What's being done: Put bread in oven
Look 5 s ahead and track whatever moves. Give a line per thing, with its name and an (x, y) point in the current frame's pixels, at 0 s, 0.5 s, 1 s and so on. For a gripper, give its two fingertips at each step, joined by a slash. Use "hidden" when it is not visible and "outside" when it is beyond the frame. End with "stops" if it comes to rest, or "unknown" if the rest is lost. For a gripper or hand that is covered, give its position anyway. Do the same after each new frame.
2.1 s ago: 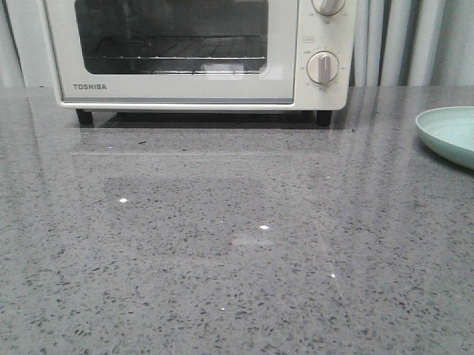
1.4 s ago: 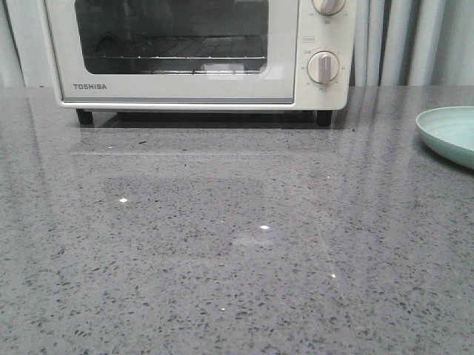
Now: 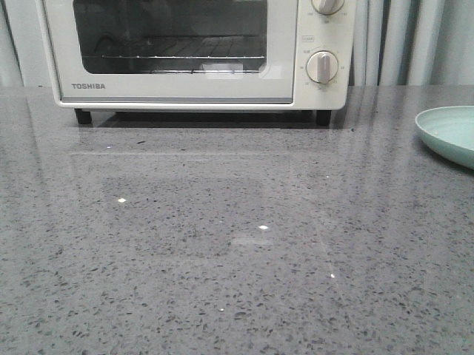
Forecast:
toaster oven door with glass window: (173, 46) (173, 46) (173, 46) (173, 46) (173, 46) (173, 46) (173, 46) (170, 48) (159, 129) stops

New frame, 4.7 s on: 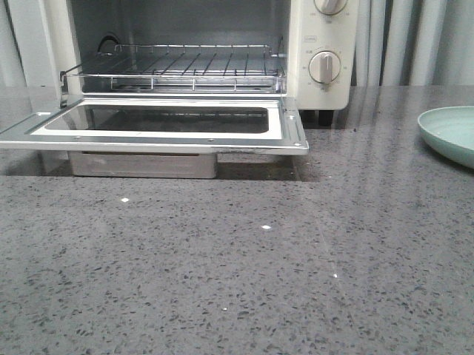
golden croissant: hidden hidden hidden hidden (464, 50) (430, 15) (293, 14) (221, 34) (200, 47) (190, 51) (182, 48)
right gripper: outside outside outside outside outside outside outside (216, 21)/(227, 14) (204, 34)/(211, 26) (194, 41)/(198, 32) (173, 47)/(187, 34)

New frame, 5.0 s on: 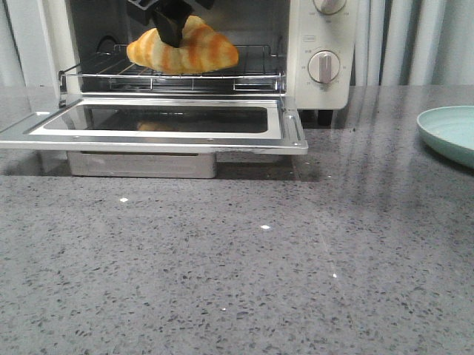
right gripper: (173, 47)/(187, 34) (163, 36)/(172, 26) (154, 30)/(162, 20) outside outside outside outside outside outside outside outside

